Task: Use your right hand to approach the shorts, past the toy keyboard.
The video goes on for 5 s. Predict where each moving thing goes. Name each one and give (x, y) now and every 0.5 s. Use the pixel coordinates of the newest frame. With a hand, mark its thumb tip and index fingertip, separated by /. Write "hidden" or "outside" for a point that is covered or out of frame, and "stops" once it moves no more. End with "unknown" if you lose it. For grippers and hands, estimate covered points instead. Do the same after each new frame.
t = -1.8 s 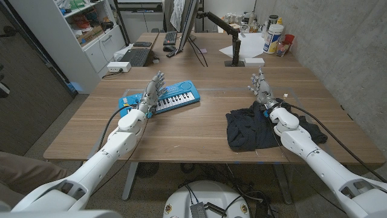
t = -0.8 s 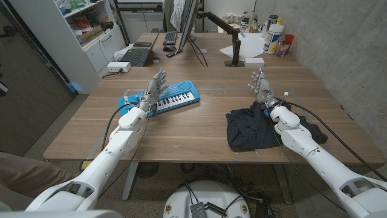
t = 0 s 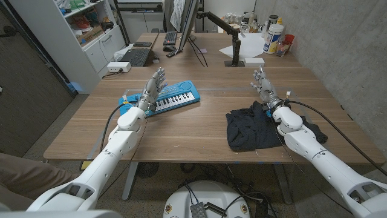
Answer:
right robot hand: (261, 67)/(255, 71) (262, 67)/(257, 70) (261, 67)/(258, 68) (259, 67)/(258, 67) (256, 68)/(257, 67) (254, 71)/(255, 68) (251, 73)/(253, 69) (249, 74)/(252, 69) (248, 77)/(252, 70) (247, 80)/(251, 71) (248, 83)/(250, 73)

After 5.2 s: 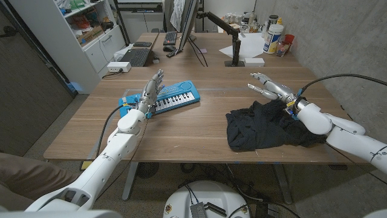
right robot hand: (248, 85)/(250, 74) (249, 88)/(252, 76) (251, 92)/(253, 78) (252, 95)/(254, 80) (254, 99)/(256, 83) (256, 102)/(257, 86) (256, 103)/(258, 87) (256, 105)/(258, 88) (255, 106)/(258, 89) (254, 108)/(257, 91) (253, 109)/(258, 92)

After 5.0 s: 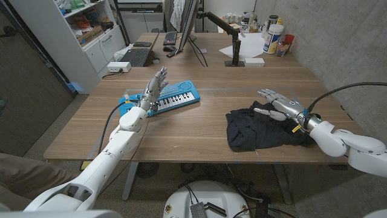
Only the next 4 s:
right robot hand: (253, 109)/(258, 92) (254, 111)/(258, 94) (255, 112)/(259, 95) (256, 113)/(260, 97) (257, 114)/(262, 99) (258, 115)/(263, 100) (258, 116)/(264, 101) (259, 117)/(264, 103) (259, 118)/(264, 104)

